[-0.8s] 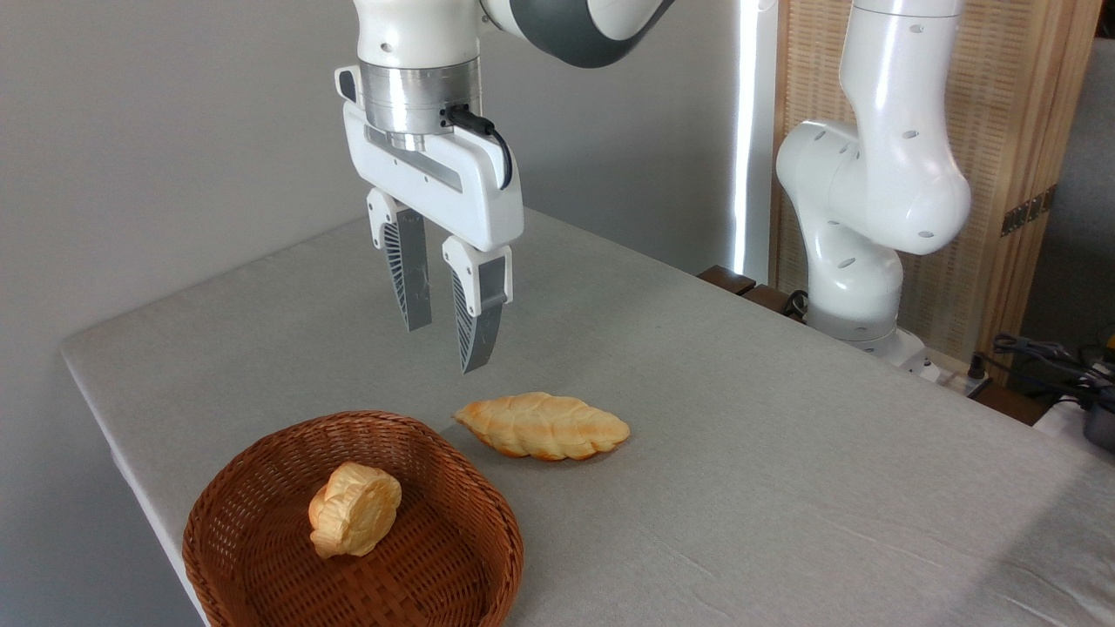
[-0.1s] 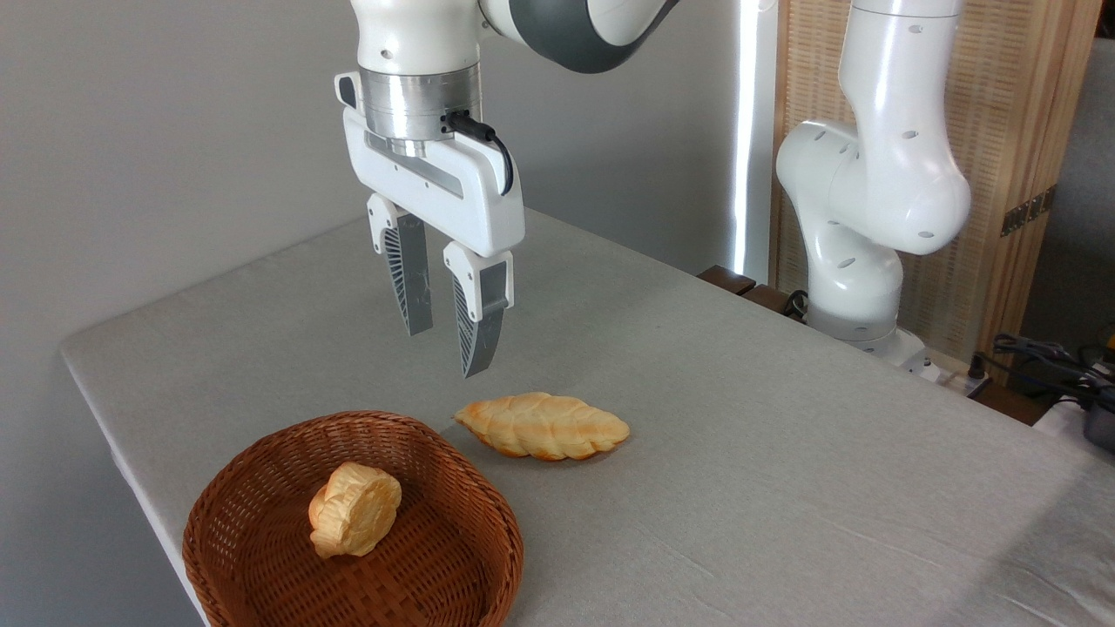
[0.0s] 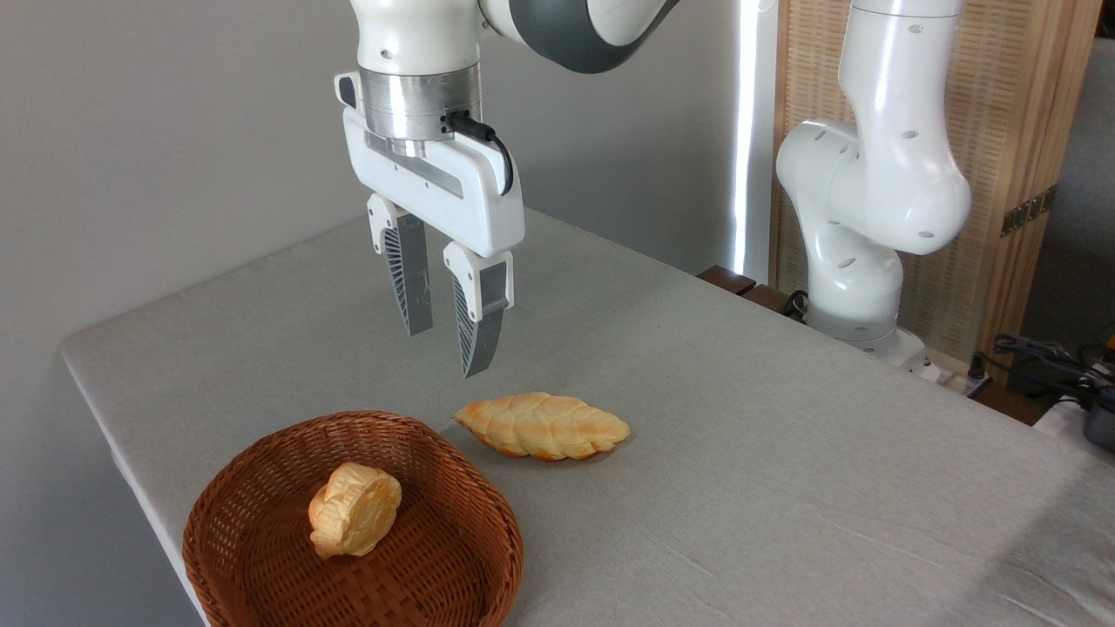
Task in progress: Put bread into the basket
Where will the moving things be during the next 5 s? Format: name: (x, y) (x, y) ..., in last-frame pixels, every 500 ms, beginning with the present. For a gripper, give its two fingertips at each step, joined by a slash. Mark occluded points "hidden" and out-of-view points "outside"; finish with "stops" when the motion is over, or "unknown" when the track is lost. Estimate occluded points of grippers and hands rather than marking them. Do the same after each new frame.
white gripper with gray fingers: (420, 331)/(476, 373) (420, 331)/(476, 373) (420, 331)/(476, 373) (420, 331)/(476, 373) (420, 331)/(476, 373) (421, 331)/(476, 373) (445, 341)/(491, 387) (505, 370)/(531, 420) (526, 387)/(546, 436) (537, 401)/(553, 448) (542, 412)/(554, 457)

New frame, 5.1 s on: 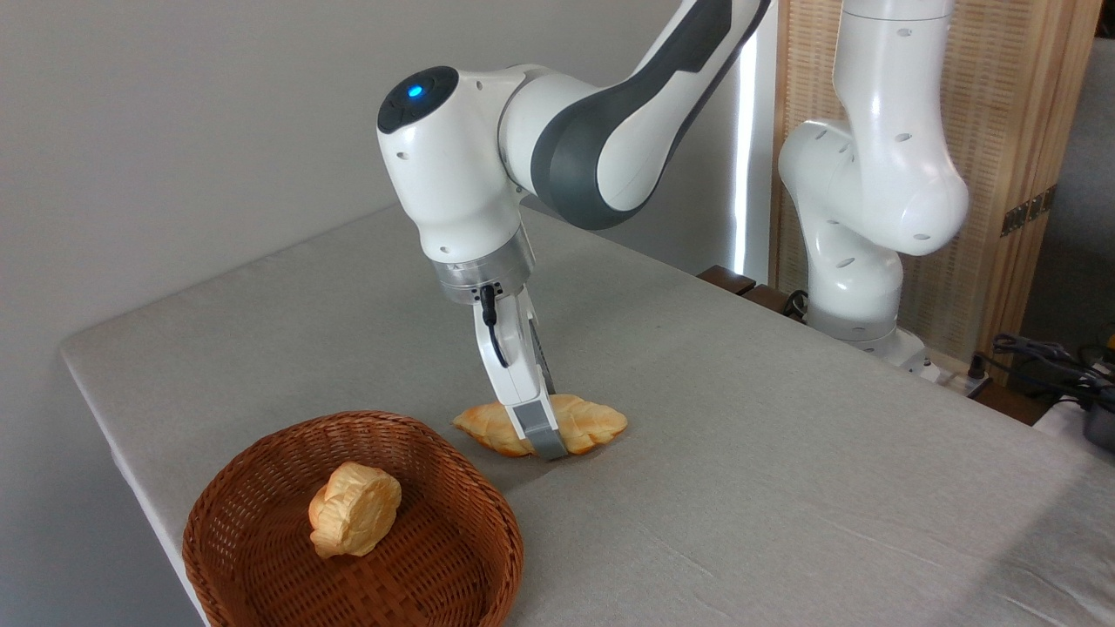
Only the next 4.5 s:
long braided bread loaf: (540, 425) (538, 425) (535, 419) (501, 373) (422, 390) (369, 436) (338, 483) (354, 520) (370, 558) (380, 580)
white gripper with gray fingers: (542, 413)/(552, 458) (538, 416)/(551, 453) (535, 415)/(545, 435) (507, 369)/(514, 387) (434, 386)/(447, 408) (384, 430)/(402, 454) (354, 460)/(378, 486) (371, 423)/(406, 458) (389, 387)/(434, 431) (399, 366)/(451, 415)

